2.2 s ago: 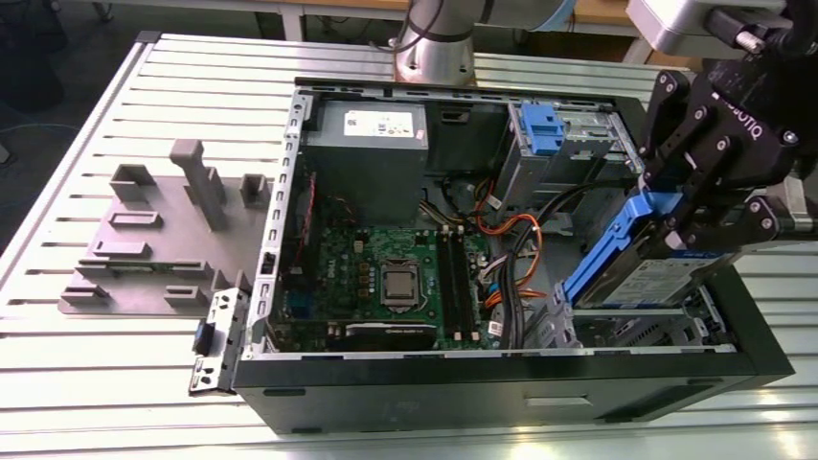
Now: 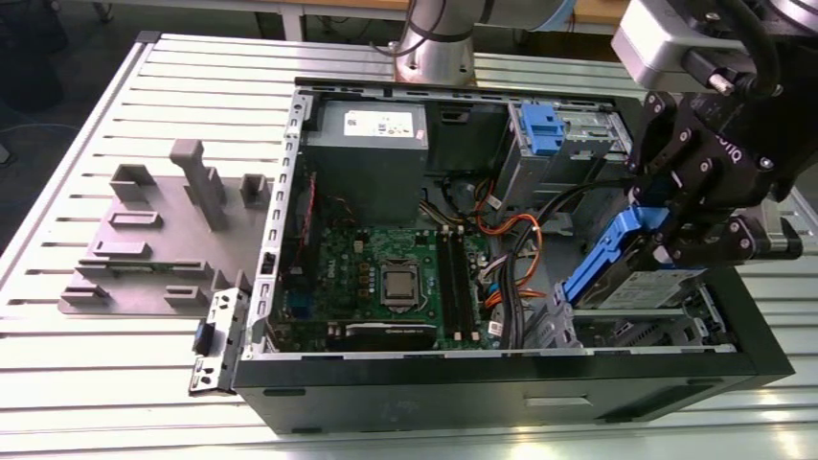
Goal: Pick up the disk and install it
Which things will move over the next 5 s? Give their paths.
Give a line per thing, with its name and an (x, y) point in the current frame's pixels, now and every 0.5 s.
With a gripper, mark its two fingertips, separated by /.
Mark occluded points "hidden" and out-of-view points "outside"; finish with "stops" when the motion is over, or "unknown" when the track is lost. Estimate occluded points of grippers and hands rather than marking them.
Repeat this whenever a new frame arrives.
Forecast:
hard drive in blue caddy: (636, 268) (635, 270) (634, 271) (633, 273) (632, 274) (630, 276) (629, 277) (628, 279) (627, 280) (622, 288) (616, 299)
gripper: (629, 235)/(642, 264) (627, 238)/(640, 267) (625, 241)/(637, 270) (623, 244)/(635, 273) (621, 247)/(633, 276) (619, 249)/(631, 278) (617, 252)/(628, 281) stops

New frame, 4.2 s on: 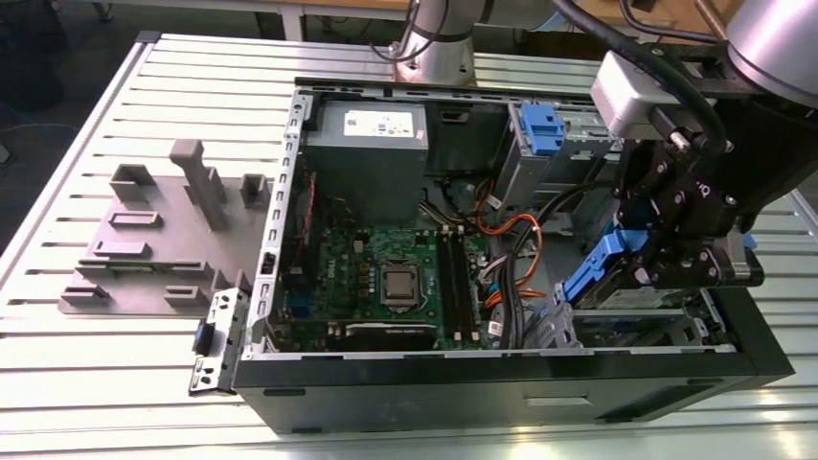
hard drive in blue caddy: (626, 281) (620, 292) (613, 304) (610, 311) stops
gripper: (615, 255)/(626, 283) (614, 254)/(626, 284) (612, 252)/(627, 288) (610, 265)/(618, 287) (609, 281)/(609, 282) (608, 282)/(608, 283) (608, 282)/(609, 283) (608, 282)/(609, 283) (617, 282)/(617, 283) (630, 282)/(630, 283) (645, 283)/(646, 283)

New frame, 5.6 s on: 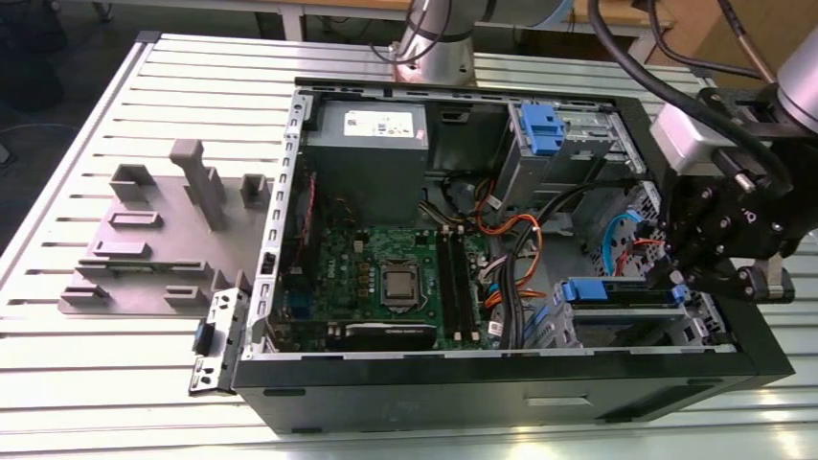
gripper: (660, 283)/(660, 283) (670, 283)/(671, 283) (674, 282)/(675, 283) (675, 282)/(675, 283) (678, 278)/(678, 279) (682, 274)/(682, 275) (681, 270)/(681, 270) (681, 265)/(681, 265) (680, 259)/(680, 260) (680, 255)/(680, 256) (683, 254)/(683, 254)

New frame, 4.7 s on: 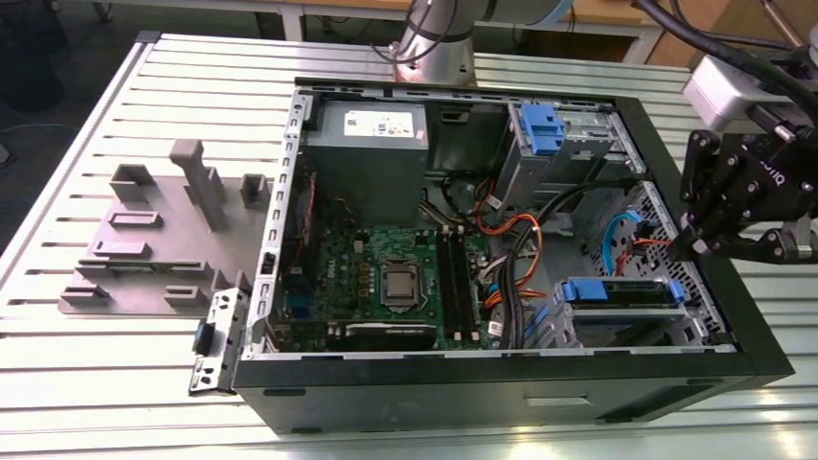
gripper: (681, 254)/(681, 255) (684, 253)/(684, 254) (682, 250)/(687, 259) (681, 249)/(689, 263) (679, 247)/(692, 267) (678, 246)/(692, 266) (675, 240)/(689, 259) (673, 236)/(686, 255) stops

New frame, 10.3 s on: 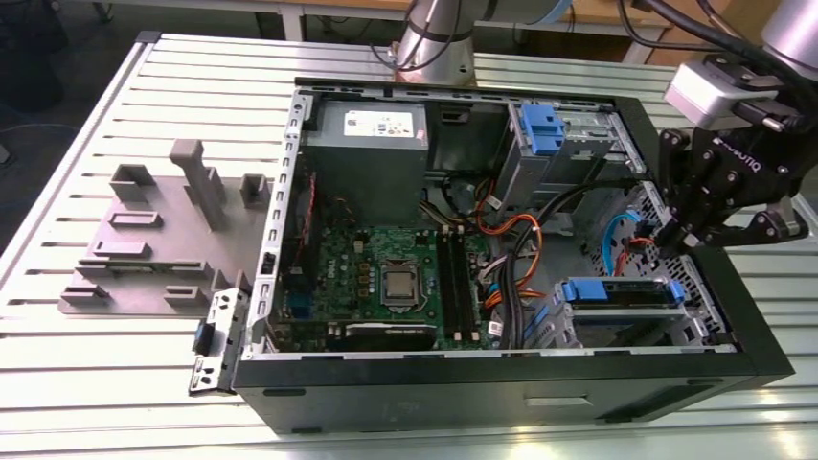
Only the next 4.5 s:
gripper: (667, 246)/(672, 252) (667, 251)/(672, 257) (665, 256)/(670, 262) (662, 258)/(667, 264) (658, 260)/(662, 265) (654, 262)/(658, 268) (652, 264)/(656, 270) (648, 265)/(653, 270) stops

